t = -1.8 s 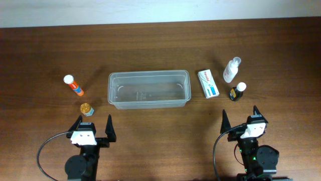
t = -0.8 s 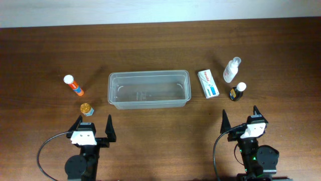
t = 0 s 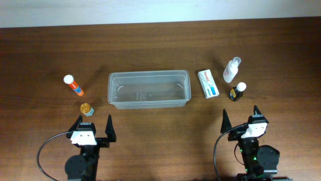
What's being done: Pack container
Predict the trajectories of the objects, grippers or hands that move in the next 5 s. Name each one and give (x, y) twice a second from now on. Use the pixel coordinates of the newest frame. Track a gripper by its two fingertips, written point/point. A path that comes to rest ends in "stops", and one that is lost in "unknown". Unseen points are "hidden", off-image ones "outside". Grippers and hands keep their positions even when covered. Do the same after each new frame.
robot's right gripper: (225, 110)/(251, 107) (230, 86)/(258, 84) (228, 59)/(254, 58) (220, 66)/(244, 66) (227, 64)/(248, 65) (226, 66)/(246, 64) (230, 57)/(250, 55) (223, 64)/(241, 63) (220, 66)/(234, 65) (226, 68)/(236, 67) (228, 68)/(234, 68)

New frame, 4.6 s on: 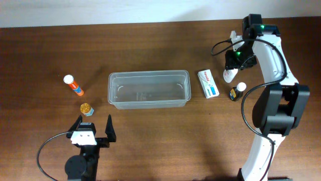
white spray bottle: (232, 70) (232, 71) (234, 65) (227, 56) (201, 58) (185, 68) (183, 79) (177, 77) (173, 79) (174, 81) (176, 81)
robot's right gripper: (226, 68)/(236, 67) (229, 68)/(233, 68) (231, 66)/(235, 65) (228, 52)/(233, 51) (195, 56)/(200, 56) (176, 64)/(181, 64) (182, 79)/(186, 78) (176, 73)/(181, 73) (168, 80)/(173, 80) (170, 81)/(174, 81) (170, 79)/(178, 79)

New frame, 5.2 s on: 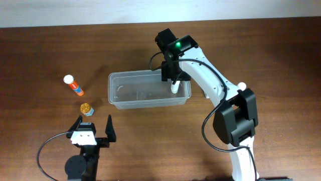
dark bottle with white cap: (237, 92) (237, 92) hidden (237, 92) (237, 92) (237, 92) (237, 92) (238, 93) (240, 90) (223, 74) (194, 72)
robot's right gripper: (168, 79)/(182, 79) (169, 78)/(185, 77) (184, 62)/(205, 60) (219, 73)/(239, 76) (228, 83)/(247, 85) (232, 86)/(247, 88) (231, 93)/(244, 94) (234, 90)/(239, 91) (236, 89)/(240, 89) (223, 67)/(228, 67) (181, 72)/(185, 71)

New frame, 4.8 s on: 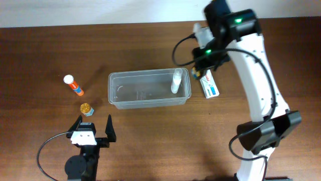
dark bottle with white cap: (199, 70) (187, 76) (174, 82) (171, 87) (172, 88) (172, 88) stops
robot's right gripper: (196, 69)/(200, 68) (166, 77)/(171, 75) (165, 83)/(170, 81) (165, 89)/(169, 87) (168, 94)/(172, 92) (169, 91)/(174, 90) (168, 91)/(176, 89) (169, 93)/(177, 90) (167, 73)/(184, 68) (214, 56)/(234, 55) (207, 77)/(224, 75)

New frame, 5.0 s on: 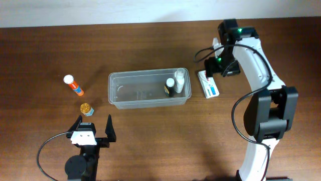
white Panadol box: (208, 84) (208, 84) (210, 83) (214, 77) (196, 76) (167, 79) (155, 87) (161, 97) stops
robot's right gripper: (207, 77)/(224, 75) (202, 87)/(218, 85) (205, 89)/(214, 87) (209, 91)/(217, 90) (213, 61)/(223, 58) (169, 78)/(176, 70) (148, 88)/(152, 77) (145, 94)/(148, 84) (143, 88)/(148, 79) (144, 94)/(150, 87) (146, 96)/(151, 90)

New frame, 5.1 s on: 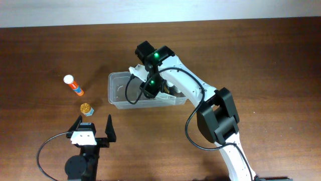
robot's left gripper: (83, 116)/(109, 116) (83, 116)/(109, 116) (83, 116)/(109, 116) (83, 116)/(109, 116) (83, 116)/(109, 116) (83, 116)/(109, 116) (83, 116)/(109, 116) (78, 117)/(105, 115) (73, 113)/(102, 111) (58, 86)/(92, 87) (62, 52)/(89, 51)
robot's right gripper: (147, 98)/(152, 91) (150, 100)/(153, 95) (152, 101)/(154, 98) (152, 101)/(154, 98) (151, 97)/(152, 95) (145, 86)/(154, 74) (205, 36)/(232, 34) (258, 31)/(285, 39) (265, 32)/(292, 40) stops

